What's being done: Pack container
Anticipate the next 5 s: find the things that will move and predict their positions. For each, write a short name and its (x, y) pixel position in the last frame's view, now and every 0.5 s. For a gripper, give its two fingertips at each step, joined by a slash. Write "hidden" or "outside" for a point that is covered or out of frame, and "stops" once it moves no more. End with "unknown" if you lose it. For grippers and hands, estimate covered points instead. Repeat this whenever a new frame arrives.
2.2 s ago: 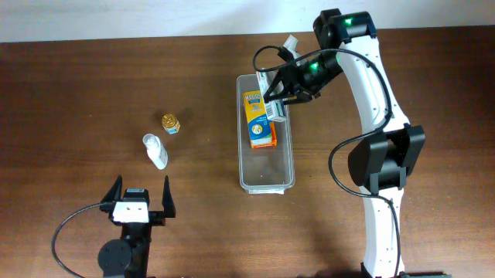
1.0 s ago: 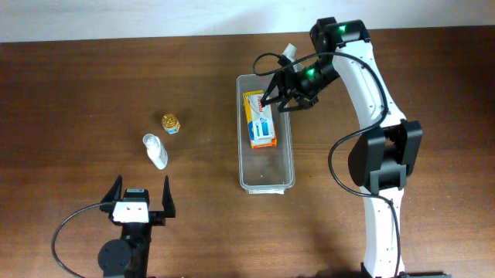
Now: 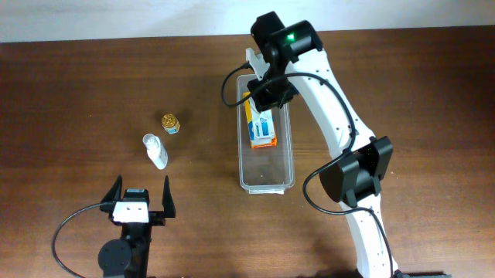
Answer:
white and blue medicine box: (261, 117) (261, 117) (261, 117) (261, 117) (261, 117) (267, 117) (273, 117) (279, 123) stops
robot's right gripper: (259, 109)/(269, 105) (256, 110)/(256, 110) (248, 115)/(248, 115) (245, 115)/(246, 115) (246, 118)/(246, 118) (252, 119)/(252, 119) (256, 114)/(256, 114) (258, 110)/(268, 104) (293, 59)/(331, 51) (373, 56)/(413, 63) (394, 66)/(433, 77)

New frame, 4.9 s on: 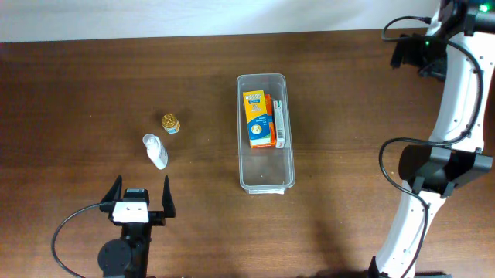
robot's left gripper: (122, 177)/(164, 177) (132, 166)/(175, 176) (124, 117)/(167, 129) (132, 129)/(169, 131) (130, 140)/(167, 137) (139, 146)/(175, 144) (139, 148)/(174, 146) (136, 150)/(171, 148) (143, 150)/(164, 148) (147, 149)/(160, 149) (147, 150)/(160, 149)

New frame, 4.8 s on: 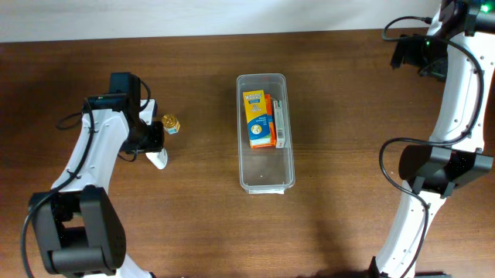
robot's left gripper: (147, 150)/(160, 149) (151, 146)/(163, 146) (160, 127)/(174, 128) (153, 129)/(171, 130) (137, 137)/(161, 137) (146, 146)/(169, 145) (147, 150)/(169, 148) (150, 155)/(172, 153) (154, 154)/(169, 153) (157, 154)/(166, 153) (155, 152)/(165, 151)

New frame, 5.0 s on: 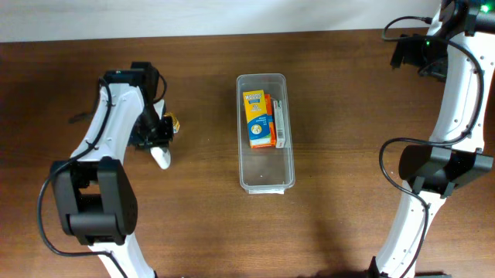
white plastic bottle: (159, 151) (183, 122) (254, 124) (267, 141) (266, 141) (265, 141) (265, 142) (266, 144) (263, 149) stops
robot's left gripper: (155, 152)/(165, 151) (183, 118)/(193, 119) (248, 120)/(258, 124) (263, 137)/(274, 140) (262, 145)/(273, 147) (258, 143)/(268, 147) (264, 138)/(270, 146) (264, 140)/(268, 149) (261, 151)/(263, 160) (261, 148)/(265, 162) (261, 141)/(265, 155)

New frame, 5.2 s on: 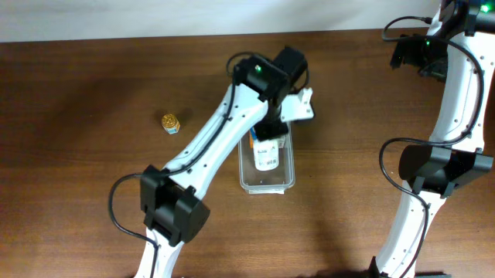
robot's left gripper: (268, 121)/(273, 137) (269, 110)/(276, 131) (259, 93)/(269, 113) (206, 76)/(224, 85) (154, 101)/(173, 100) (161, 115)/(179, 114) (160, 119)/(180, 118) (161, 124)/(181, 123) stops

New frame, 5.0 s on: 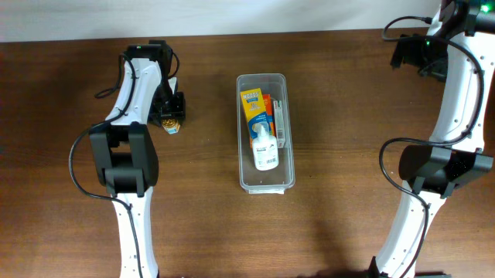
small jar with gold lid: (171, 124) (171, 124) (171, 125) (171, 124) (179, 118) (187, 112) (195, 107) hidden hidden (274, 165) (271, 173)
robot's left gripper: (163, 126)/(182, 124) (166, 126)/(180, 125) (166, 126)/(180, 125) (166, 125)/(180, 124) (166, 126)/(179, 125) (166, 126)/(179, 126) (190, 105)/(203, 105) (214, 88)/(229, 91) (273, 121)/(288, 130) (269, 157)/(282, 166) (267, 166)/(279, 174)

